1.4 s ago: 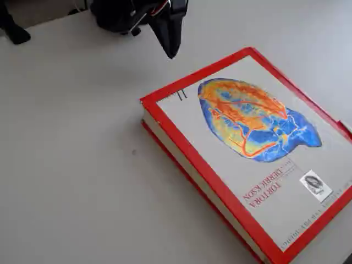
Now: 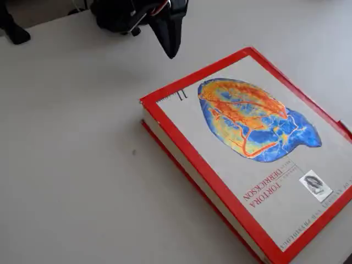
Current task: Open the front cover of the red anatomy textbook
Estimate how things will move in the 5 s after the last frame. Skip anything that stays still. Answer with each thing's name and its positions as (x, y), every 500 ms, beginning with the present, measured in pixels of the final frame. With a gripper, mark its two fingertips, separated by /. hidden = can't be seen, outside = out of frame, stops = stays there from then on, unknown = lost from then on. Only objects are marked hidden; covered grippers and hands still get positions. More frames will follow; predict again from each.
red anatomy textbook front cover: (256, 141) (256, 141) (256, 141) (256, 141) (256, 141) (256, 141) (258, 139) (260, 136) (268, 123) (298, 71) (315, 46)
black robot gripper: (170, 58)/(173, 58) (166, 65)/(174, 64) (163, 71)/(175, 70) (159, 78)/(175, 76) (156, 82)/(172, 82) (152, 87)/(168, 89) (153, 92)/(168, 90) (155, 98)/(169, 90) (157, 103)/(171, 90) outside outside

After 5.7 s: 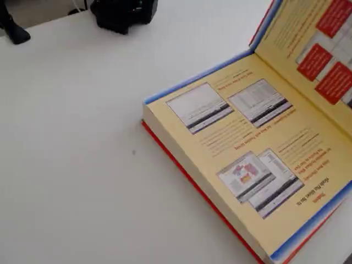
red anatomy textbook front cover: (326, 48) (327, 74) (327, 79) stops

